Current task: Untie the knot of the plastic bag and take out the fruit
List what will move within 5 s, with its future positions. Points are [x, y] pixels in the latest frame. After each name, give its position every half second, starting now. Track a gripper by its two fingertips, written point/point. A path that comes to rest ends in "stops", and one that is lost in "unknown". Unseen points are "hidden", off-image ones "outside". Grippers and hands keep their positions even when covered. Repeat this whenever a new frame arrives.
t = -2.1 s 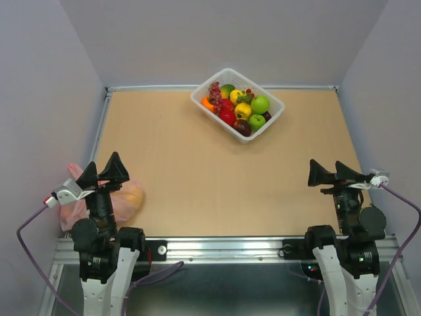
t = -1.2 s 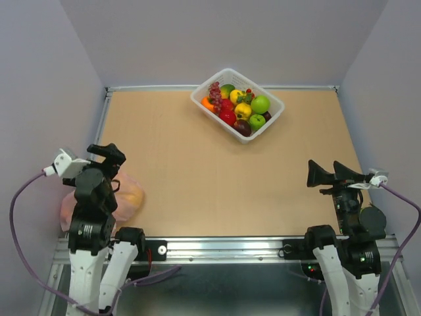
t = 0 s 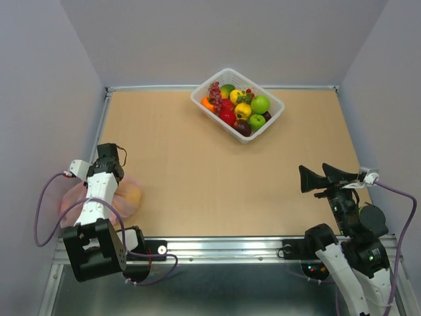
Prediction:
pink plastic bag: [101, 201] [139, 170] [177, 163] [200, 174] [215, 180] [215, 181] [216, 182] [214, 181] [211, 179] [208, 176] [203, 175]
yellow-orange peach: [132, 196] [160, 179] [178, 184] [198, 197] [219, 202] [221, 203] [223, 204] [224, 203] [224, 201] [225, 199] [221, 198]
yellow fruit with green leaf: hidden [157, 162] [188, 170] [208, 185] [230, 187] hidden hidden hidden hidden hidden hidden
robot's left gripper: [107, 189]/[108, 185] [146, 158]/[146, 158] [186, 159]/[186, 159] [202, 174]/[202, 174] [207, 167]/[218, 166] [189, 148]/[209, 147] [200, 160]/[219, 162] [210, 164]/[224, 166] [200, 149]/[200, 149] [159, 145]/[159, 145] [156, 141]/[156, 141]
robot's right gripper: [301, 164]/[322, 162] [302, 163]/[323, 162] [284, 163]/[303, 160] [241, 170]/[258, 169] [219, 164]/[236, 160] [212, 170]/[227, 165] [226, 178]/[226, 178] [224, 179]/[224, 179] [229, 175]/[229, 175] [245, 175]/[245, 175] [228, 175]/[242, 165]

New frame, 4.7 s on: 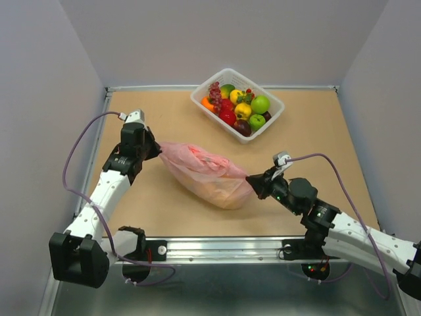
pink plastic bag: [207, 175] [201, 174] [196, 174] [194, 168] [192, 168] [193, 172] [198, 172] [197, 169] [195, 165] [192, 167] [190, 171]
yellow-orange peach: [226, 199] [219, 198] [213, 197] [211, 193] [209, 192] [208, 194] [208, 193] [208, 192] stops
robot's left gripper: [158, 146]/[158, 146] [156, 141]/[156, 141] [155, 141]/[155, 141] [143, 139]/[143, 139] [146, 140]/[148, 139] [157, 150]/[176, 143] [175, 167]/[188, 160] [176, 173]/[176, 173] [164, 132]/[164, 132] [163, 153]/[163, 153] [162, 157]/[162, 157]
robot's right gripper: [247, 176]/[247, 176] [216, 165]/[230, 153] [206, 178]/[213, 168] [220, 158]/[220, 158] [234, 174]/[234, 174] [231, 181]/[231, 181] [236, 188]/[236, 188] [242, 189]/[242, 189] [234, 205]/[243, 196] [220, 154]/[236, 141] [202, 167]/[217, 154]

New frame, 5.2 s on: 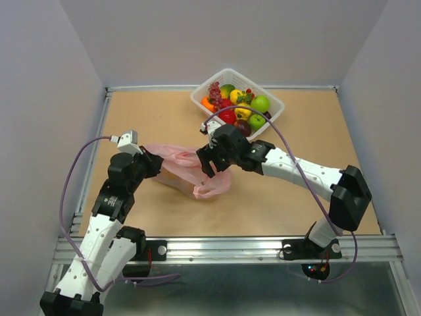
pink plastic bag: [190, 171] [191, 169] [198, 165] [199, 167] [199, 168] [197, 168] [197, 168] [198, 169] [198, 168] [195, 164] [195, 163]
robot's left gripper: [161, 157]/[161, 157] [158, 156]/[158, 156] [150, 159]/[150, 159] [144, 147]/[165, 142] [176, 145]/[200, 149] [180, 144]/[203, 152] [183, 146]/[206, 155] [181, 150]/[196, 156] [158, 126]/[166, 126] stops
robot's right gripper: [203, 169]/[217, 158] [220, 160]/[220, 160] [245, 152]/[245, 152] [224, 157]/[237, 149] [213, 171]/[225, 160] [216, 175]/[229, 163] [218, 179]/[231, 168] [219, 181]/[231, 171] [233, 192]/[233, 192] [229, 186]/[244, 177] [200, 159]/[212, 148]

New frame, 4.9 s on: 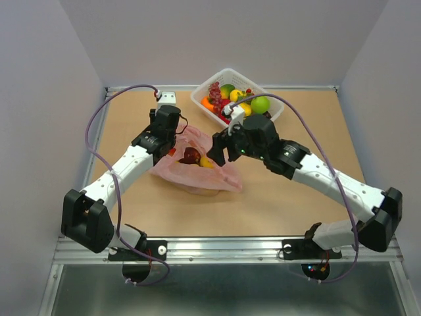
pink plastic bag: [195, 163] [195, 164] [188, 170] [184, 170] [185, 170] [191, 175] [196, 173] [200, 170] [201, 166] [200, 163] [200, 167]
yellow-orange peach: [204, 184] [204, 184] [194, 184] [186, 186] [187, 187] [187, 188] [189, 183] [193, 177] stops
yellow fruit with green leaf: [207, 163] hidden hidden hidden hidden hidden hidden [216, 169] stops
robot's left gripper: [158, 127]/[166, 127] [157, 126]/[165, 126] [153, 134]/[158, 134] [148, 130]/[167, 127] [134, 129]/[157, 122] [161, 160]/[184, 158] [159, 168]/[176, 164] [153, 163]/[153, 163] [162, 154]/[162, 154] [163, 154]/[163, 154] [166, 156]/[166, 156]
robot's right gripper: [206, 154]/[219, 144] [194, 178]/[202, 169] [189, 211]/[189, 211] [186, 219]/[192, 204] [187, 184]/[201, 164] [199, 167]/[216, 153] [213, 161]/[215, 160] [245, 170]/[247, 169] [216, 163]/[227, 156] [216, 195]/[220, 192] [216, 212]/[220, 209]

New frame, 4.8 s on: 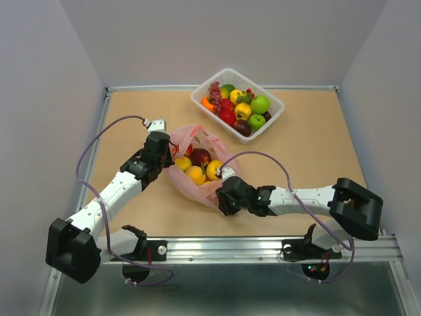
yellow-orange peach: [195, 175] [195, 176] [196, 176] [196, 176] [197, 176] [200, 171] [205, 163] hidden hidden [230, 100] [231, 100]
robot's right gripper: [220, 207]/[224, 205] [210, 217]/[224, 207] [199, 187]/[219, 175] [193, 167]/[213, 160] [184, 178]/[201, 172] [187, 169]/[204, 162] [197, 146]/[215, 138] [242, 97]/[260, 95] [224, 87]/[241, 84] [223, 82]/[242, 77] [204, 132]/[215, 123]

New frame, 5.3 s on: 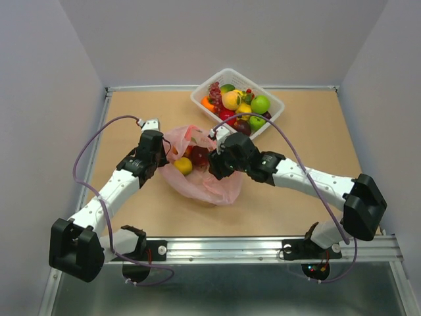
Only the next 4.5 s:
pink plastic bag: [203, 165] [201, 172] [202, 176] [203, 176] [202, 176] [200, 177] [199, 178] [199, 178] [199, 177] [199, 174]
yellow fruit with green leaf: hidden [218, 178] [212, 188] [208, 189] [203, 190] [201, 190] hidden hidden hidden [195, 168]
robot's right gripper: [209, 170]/[217, 162] [222, 202]/[223, 201] [222, 206]/[225, 203] [205, 190]/[214, 183] [205, 200]/[205, 200] [202, 209]/[202, 209] [196, 201]/[205, 189] [201, 197]/[209, 182] [200, 197]/[206, 182] [199, 177]/[208, 162]

